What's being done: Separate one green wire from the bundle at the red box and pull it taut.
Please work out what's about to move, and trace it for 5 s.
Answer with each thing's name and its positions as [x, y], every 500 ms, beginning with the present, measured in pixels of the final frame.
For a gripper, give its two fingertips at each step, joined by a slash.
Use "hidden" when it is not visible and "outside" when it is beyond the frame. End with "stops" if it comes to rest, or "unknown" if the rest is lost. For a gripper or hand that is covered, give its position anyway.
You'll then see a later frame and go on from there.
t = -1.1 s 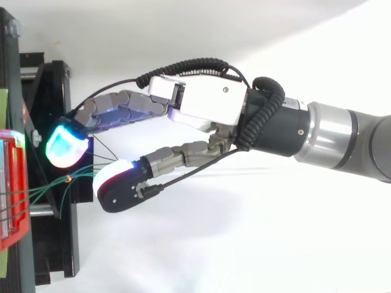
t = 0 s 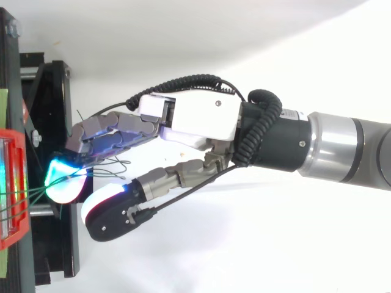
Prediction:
green wire bundle: [63, 179] [65, 177] [68, 175] [73, 174] [77, 180] [75, 184] [73, 183] [75, 188] [77, 193] [77, 199] [77, 203]
robot gripper: [87, 215]/[62, 198] [87, 205]/[66, 191] [86, 195]/[69, 184] [85, 190]/[76, 182] [84, 198]/[84, 190] [78, 198]/[81, 194] [70, 189]/[77, 191] [74, 200]/[79, 195] [78, 209]/[81, 199] [77, 208]/[81, 201] [75, 206]/[80, 201]

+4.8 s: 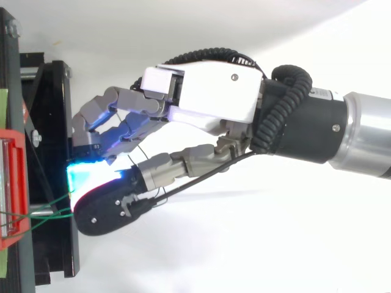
green wire bundle: [77, 203] [76, 203] [76, 204] [76, 203] [75, 203] [77, 200] [79, 198] [80, 194] [77, 187] [75, 179] [73, 174]
robot gripper: [76, 208]/[81, 201] [72, 203]/[80, 200] [73, 206]/[81, 200] [66, 190]/[78, 197] [64, 193]/[76, 196] [76, 189]/[87, 192] [88, 185]/[98, 188] [100, 181]/[109, 184] [110, 175]/[119, 179] [119, 169]/[129, 173] [125, 165]/[136, 170]

